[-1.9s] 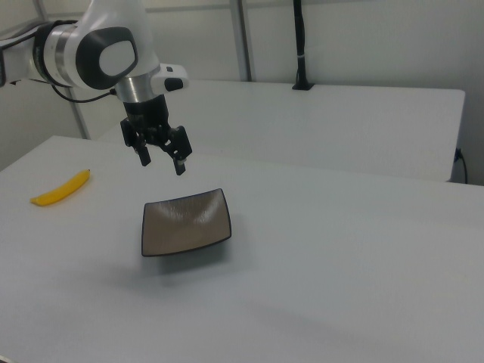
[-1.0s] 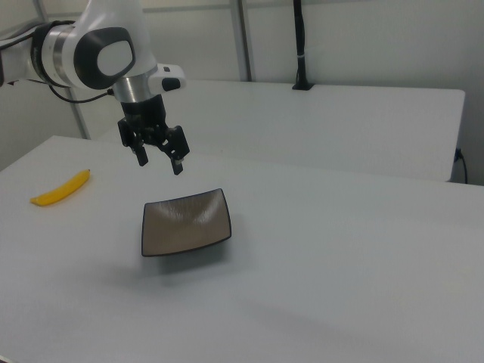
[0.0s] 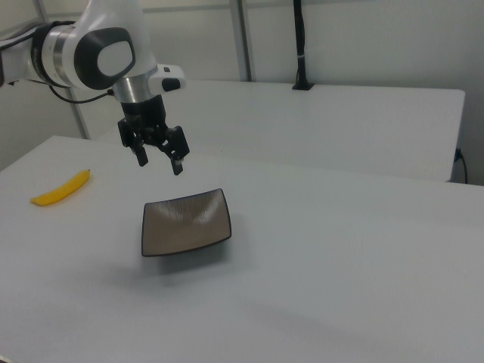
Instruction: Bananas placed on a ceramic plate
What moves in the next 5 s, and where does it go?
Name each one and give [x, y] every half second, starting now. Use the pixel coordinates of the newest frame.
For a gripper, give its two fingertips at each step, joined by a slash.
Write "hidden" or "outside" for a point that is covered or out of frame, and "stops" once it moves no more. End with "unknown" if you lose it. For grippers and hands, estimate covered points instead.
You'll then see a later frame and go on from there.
gripper: [178, 174]/[146, 166] [179, 175]/[147, 167] [183, 179]/[152, 171] [164, 165]/[138, 153] [134, 161]/[112, 145] [99, 164]/[77, 149] [81, 175]/[61, 161] [82, 181]/[63, 167] [79, 193]/[60, 180] [75, 194]/[66, 189] [79, 191]/[72, 187]

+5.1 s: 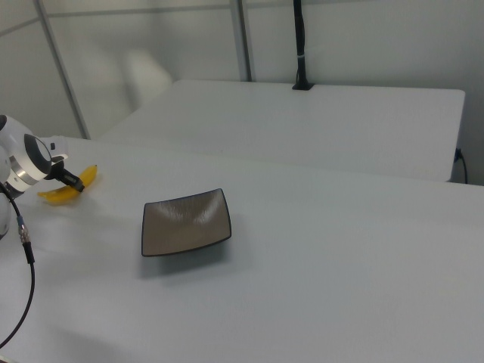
yellow banana: [70, 188] [68, 188] [70, 187] [90, 180] [110, 172] [133, 172] [156, 190] [176, 224] [178, 228] stops
gripper: [81, 190]/[75, 186] [90, 189]/[82, 188] [87, 188]/[79, 188] [107, 185]/[97, 186] [131, 174]/[121, 176] [154, 169]/[143, 172] [180, 184]/[169, 186] [189, 187]/[165, 193] [184, 179]/[151, 185] [155, 154]/[123, 150] [155, 166]/[120, 160]

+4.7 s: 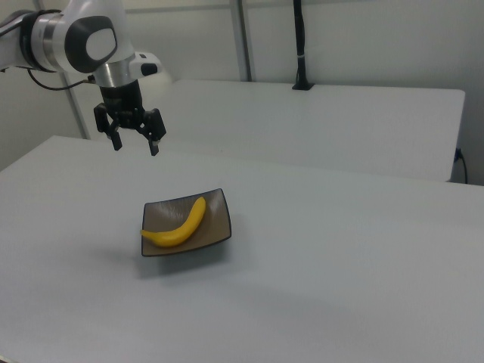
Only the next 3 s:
gripper: [155, 155]/[121, 150] [152, 170]/[117, 162] [148, 170]/[113, 161] [153, 170]/[117, 164] [153, 169]/[117, 165] [157, 169]/[121, 167] [155, 170]/[122, 165]

